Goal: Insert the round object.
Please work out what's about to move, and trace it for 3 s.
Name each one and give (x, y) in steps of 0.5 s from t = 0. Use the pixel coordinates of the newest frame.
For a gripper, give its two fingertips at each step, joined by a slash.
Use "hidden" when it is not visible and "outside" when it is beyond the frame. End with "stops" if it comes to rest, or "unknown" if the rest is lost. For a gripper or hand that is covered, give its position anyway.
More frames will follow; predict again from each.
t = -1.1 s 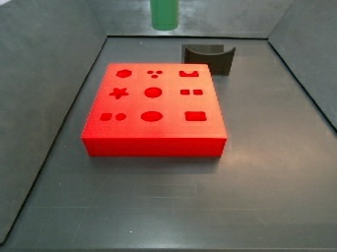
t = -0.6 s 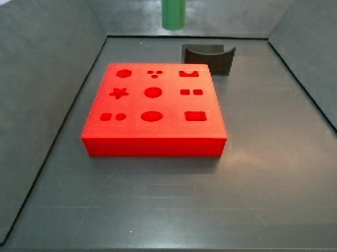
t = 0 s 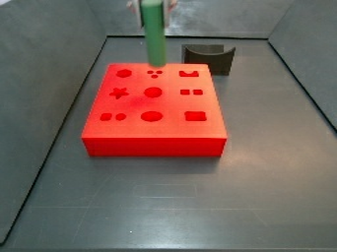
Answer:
green cylinder: (155, 33) (150, 46) (150, 58) (151, 66) (152, 74) (149, 81) (142, 88)
red block with shaped holes: (154, 110) (154, 110) (154, 110) (154, 110) (156, 110) (152, 111) (144, 111)
gripper: (165, 25)/(142, 26) (160, 39)/(137, 40) (160, 51)/(138, 51) (159, 60)/(138, 60) (165, 70)/(144, 70) (153, 83)/(134, 82) (149, 89)/(131, 87)

